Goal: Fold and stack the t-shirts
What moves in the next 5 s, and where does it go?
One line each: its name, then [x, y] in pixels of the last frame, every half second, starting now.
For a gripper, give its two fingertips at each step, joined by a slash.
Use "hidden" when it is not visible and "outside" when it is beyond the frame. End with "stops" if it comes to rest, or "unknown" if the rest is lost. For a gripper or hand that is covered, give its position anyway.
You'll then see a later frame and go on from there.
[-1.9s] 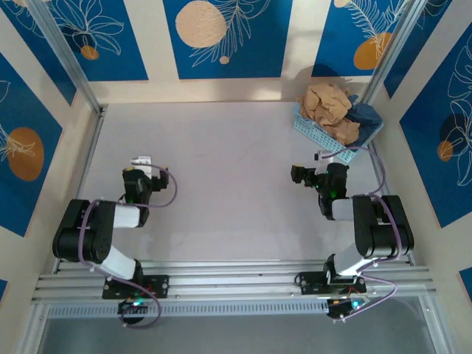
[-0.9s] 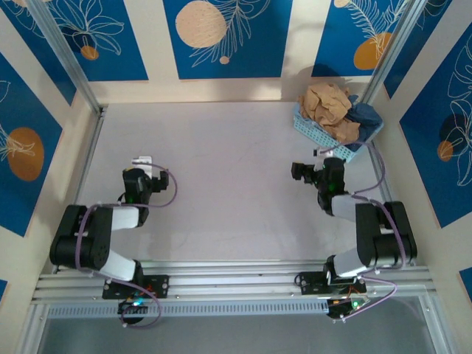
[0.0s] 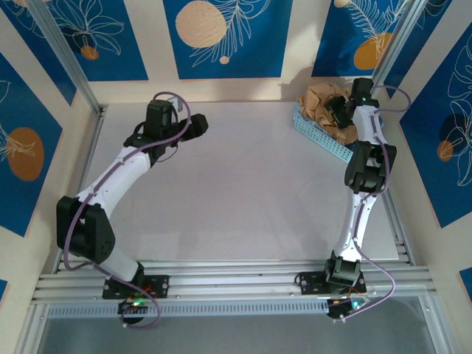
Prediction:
tan printed t-shirt: [329, 113] [327, 111] [264, 94] [215, 184] [215, 182] [214, 181] [220, 176] [222, 174] [219, 173] [217, 171] [223, 155]
robot's left gripper: [185, 128]/[203, 122] [186, 132]/[200, 127] [169, 140]/[186, 135] [171, 157]/[188, 155] [188, 170]/[211, 170] [161, 180]/[178, 176] [173, 185]/[173, 185] [162, 167]/[163, 167] [158, 157]/[158, 157] [155, 159]/[155, 159] [153, 131]/[153, 131]
robot's right gripper: [327, 108]/[334, 119] [326, 89]/[326, 90] [276, 48]/[277, 48] [228, 159]/[233, 160] [253, 181]/[266, 189] [214, 220]/[227, 220] [245, 201]/[246, 201] [263, 183]/[270, 183] [199, 223]/[215, 216] [228, 203]/[228, 203] [277, 150]/[278, 150]

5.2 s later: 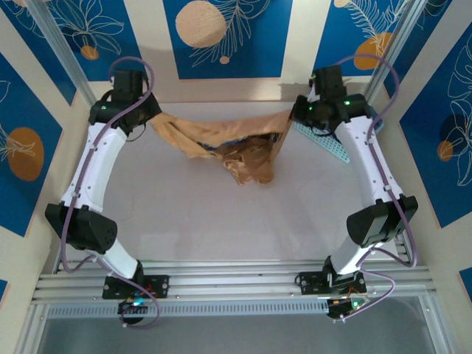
tan printed t-shirt: [232, 140] [236, 119] [219, 91] [208, 88] [215, 125] [221, 161] [221, 142] [214, 124] [199, 154] [217, 167] [228, 175]
robot's left gripper: [148, 108]/[148, 108] [154, 62]/[154, 62] [126, 21]/[126, 21] [100, 23]/[100, 23] [162, 189]/[162, 189] [160, 156]/[161, 156] [160, 85]/[160, 85] [114, 102]/[114, 102] [93, 49]/[93, 49] [156, 96]/[171, 87] [156, 159]/[167, 153]
robot's right gripper: [295, 115]/[295, 116] [306, 75]/[307, 75] [302, 43]/[303, 43] [297, 40]/[297, 41] [289, 173]/[289, 173] [283, 148]/[283, 149] [285, 82]/[286, 82] [290, 92]/[291, 92] [294, 82]/[295, 82] [273, 92]/[284, 107] [263, 154]/[274, 162]

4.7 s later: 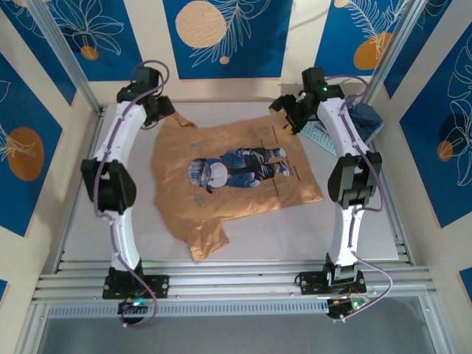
tan printed t-shirt: [227, 174] [229, 175] [223, 164] [219, 158] [219, 158] [219, 158] [219, 158] [219, 158] [219, 158] [219, 167] [220, 179]
robot's left gripper: [154, 118]/[168, 111] [168, 176]/[177, 170] [165, 169]/[172, 164] [149, 148]/[160, 140] [158, 226]/[171, 218] [174, 234]/[179, 231] [167, 229]/[167, 229] [167, 229]/[167, 229] [162, 227]/[162, 227] [144, 190]/[144, 190] [143, 233]/[143, 233]
robot's right gripper: [271, 112]/[283, 127] [272, 173]/[281, 179] [265, 184]/[275, 189] [255, 166]/[267, 172] [286, 182]/[298, 192] [291, 190]/[302, 200] [298, 196]/[307, 203] [297, 192]/[303, 196] [297, 193]/[298, 194] [295, 165]/[296, 165] [300, 223]/[301, 224]

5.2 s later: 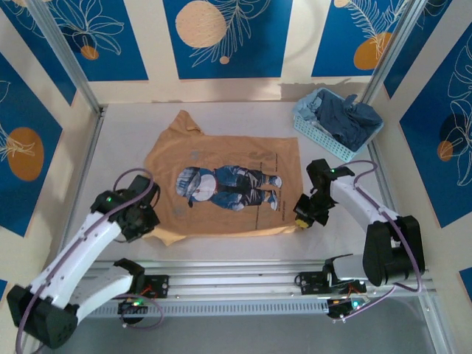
tan printed t-shirt: [221, 184] [219, 178] [219, 173] [219, 171] [219, 170] [219, 170] [219, 171] [218, 173] [221, 186] stops
robot's left gripper: [146, 228]/[146, 228] [166, 188]/[166, 188] [157, 168]/[157, 168] [157, 162]/[157, 162] [144, 161]/[162, 161] [135, 208]/[151, 202] [146, 201]/[147, 200] [142, 200]/[142, 200] [143, 228]/[148, 227] [143, 225]/[151, 222] [145, 229]/[152, 227]
robot's right gripper: [300, 223]/[300, 224] [301, 208]/[302, 208] [303, 198]/[303, 199] [303, 190]/[303, 191] [295, 179]/[306, 187] [294, 202]/[308, 212] [294, 204]/[305, 212] [302, 210]/[303, 210] [312, 219]/[313, 220] stops

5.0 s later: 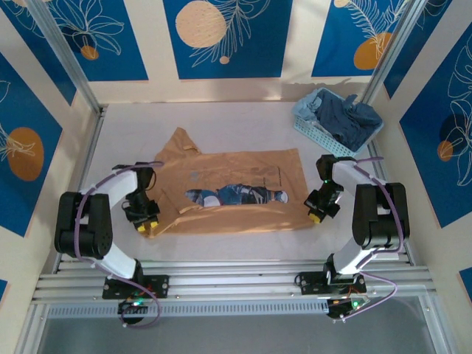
robot's left gripper: [145, 229]/[152, 227] [150, 227]/[150, 227] [145, 224]/[147, 223] [144, 222]/[148, 221] [151, 220]/[160, 217] [152, 218]/[152, 218] [148, 209]/[148, 209] [149, 198]/[151, 198] [140, 216]/[153, 214] [147, 226]/[152, 225] [145, 220]/[145, 220]

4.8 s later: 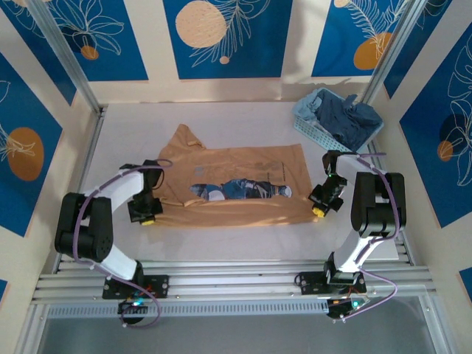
robot's left gripper: [147, 223]/[147, 223] [146, 218]/[146, 218] [143, 199]/[158, 198] [182, 207]/[193, 198] [193, 199]/[193, 199] [209, 184]/[209, 184] [210, 183]/[210, 183] [201, 175]/[211, 176] [193, 182]/[194, 182] [188, 178]/[199, 176] [172, 205]/[180, 203]
robot's right gripper: [318, 214]/[319, 214] [321, 210]/[321, 210] [316, 198]/[326, 204] [277, 180]/[289, 186] [275, 178]/[285, 184] [276, 179]/[284, 184] [277, 183]/[285, 188] [277, 184]/[284, 188] [275, 184]/[280, 187] [282, 178]/[286, 181] [285, 187]/[290, 190]

